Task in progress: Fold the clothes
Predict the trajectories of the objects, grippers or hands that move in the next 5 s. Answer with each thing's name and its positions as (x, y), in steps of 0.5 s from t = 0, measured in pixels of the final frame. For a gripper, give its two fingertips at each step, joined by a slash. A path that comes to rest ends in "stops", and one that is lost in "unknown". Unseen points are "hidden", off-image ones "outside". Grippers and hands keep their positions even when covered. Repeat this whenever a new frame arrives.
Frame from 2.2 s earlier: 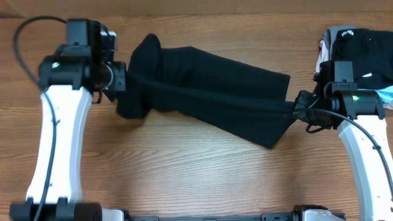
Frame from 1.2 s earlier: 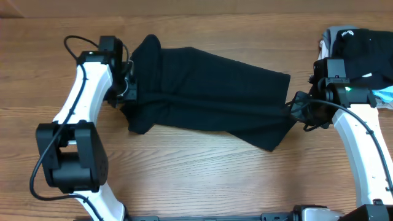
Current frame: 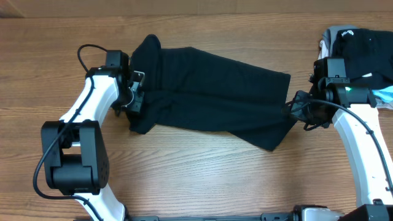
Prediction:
black T-shirt: (204, 94) (203, 94) (202, 83) (202, 49) (191, 61) (164, 93) (165, 73) (165, 54) (168, 47) (180, 66) (193, 75)
robot's left gripper: (130, 106)/(140, 108) (133, 104)/(133, 104) (114, 68)/(114, 68) (33, 5)/(33, 4) outside outside outside outside (51, 27)/(51, 27) (83, 65)/(83, 65) (91, 101)/(91, 101)
robot's right gripper: (298, 114)/(298, 114) (298, 114)/(298, 115) (303, 90)/(303, 90) (341, 25)/(342, 25) (374, 22)/(374, 22) (336, 1)/(336, 1) outside outside (295, 26)/(295, 26) (298, 45)/(298, 45) (308, 93)/(308, 93)

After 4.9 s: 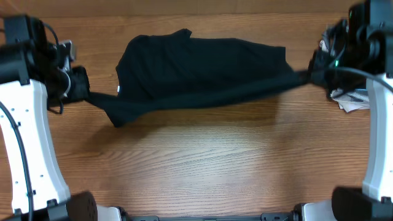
black T-shirt: (192, 73) (197, 91) (199, 94) (200, 91) (201, 89) (201, 88) stops
robot's left gripper: (87, 97)/(87, 97) (116, 127)/(117, 127) (118, 131)/(118, 131) (114, 108)/(114, 108) (113, 95)/(113, 95) (114, 83)/(114, 83) (113, 79)/(113, 79) (103, 86)/(122, 79) (104, 104)/(124, 98) (119, 112)/(133, 109) (131, 113)/(131, 113)
robot's right gripper: (308, 85)/(308, 85) (300, 132)/(301, 132) (302, 136)/(302, 136) (302, 125)/(302, 125) (297, 113)/(298, 113) (294, 100)/(295, 100) (294, 94)/(294, 94) (280, 93)/(306, 103) (276, 104)/(303, 114) stops

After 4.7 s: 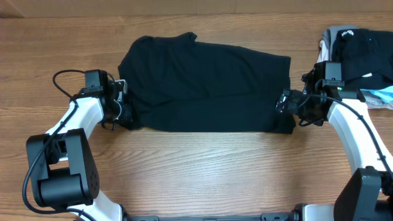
black T-shirt: (200, 87) (196, 89) (185, 93) (178, 96) (178, 96) (178, 96) (178, 96) (178, 96) (179, 96) (180, 97) (182, 99)
robot's left gripper: (126, 114)/(134, 113) (126, 116)/(126, 116) (106, 130)/(106, 130) (87, 131)/(109, 123) (84, 74)/(113, 71) (96, 35)/(123, 34) (107, 41)/(129, 41) (112, 51)/(131, 50) (121, 52)/(123, 51) (121, 61)/(121, 61) (130, 85)/(130, 85)
robot's right gripper: (276, 105)/(303, 114) (276, 105)/(303, 114) (276, 105)/(303, 114) (274, 101)/(300, 110) (279, 68)/(308, 74) (289, 56)/(321, 61) (283, 62)/(313, 67) (272, 66)/(301, 69) stops

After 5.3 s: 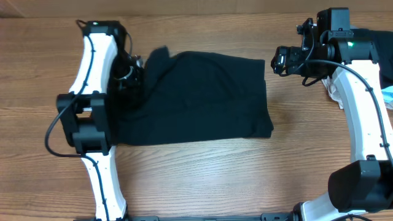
robot's left gripper: (136, 97)/(142, 96) (148, 93)/(158, 93) (136, 60)/(156, 61) (145, 56)/(161, 59) (150, 58)/(159, 60) (153, 59)/(157, 60) (154, 59)/(154, 59) (142, 33)/(147, 34) (146, 60)/(160, 63) (146, 61)/(160, 65) (149, 63)/(158, 66)

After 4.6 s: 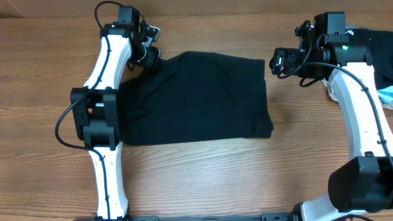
black T-shirt: (184, 101) (184, 101) (184, 101) (180, 89) (180, 88) (179, 87) (181, 89) (181, 89) (181, 90) (182, 91) (185, 93)
robot's left gripper: (146, 59)/(159, 63) (149, 64)/(158, 66) (152, 64)/(152, 64) (141, 41)/(144, 41) (142, 44)/(142, 44) (134, 44)/(135, 44) (141, 52)/(141, 52) (143, 55)/(143, 55) (141, 55)/(142, 55) (136, 55)/(136, 55) (119, 60)/(119, 60)
robot's right gripper: (270, 65)/(300, 69) (270, 65)/(300, 68) (270, 64)/(300, 67) (270, 63)/(300, 66) (270, 64)/(300, 67) (270, 55)/(298, 57) (253, 52)/(275, 52) (242, 55)/(262, 56) (243, 52)/(257, 54) (256, 58)/(256, 58) (280, 55)/(280, 55)

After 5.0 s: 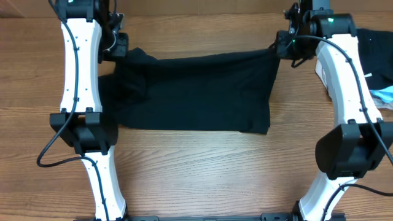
black T-shirt: (185, 93) (185, 98) (184, 103) (182, 105) (182, 105) (182, 105) (189, 104) (203, 102) (203, 102) (190, 103) (188, 103)
robot's left gripper: (119, 60)/(119, 60) (124, 62)/(124, 62) (124, 95)/(124, 95) (114, 110)/(122, 110) (106, 100)/(122, 101) (86, 53)/(112, 51) (83, 52)/(109, 51) (77, 53)/(104, 51) stops
robot's right gripper: (280, 55)/(280, 55) (282, 80)/(282, 80) (282, 92)/(282, 92) (270, 118)/(277, 120) (261, 112)/(283, 118) (256, 111)/(275, 116) (250, 116)/(251, 116) (286, 107)/(286, 107) (275, 99)/(276, 99) (232, 104)/(233, 104) (224, 99)/(224, 99)

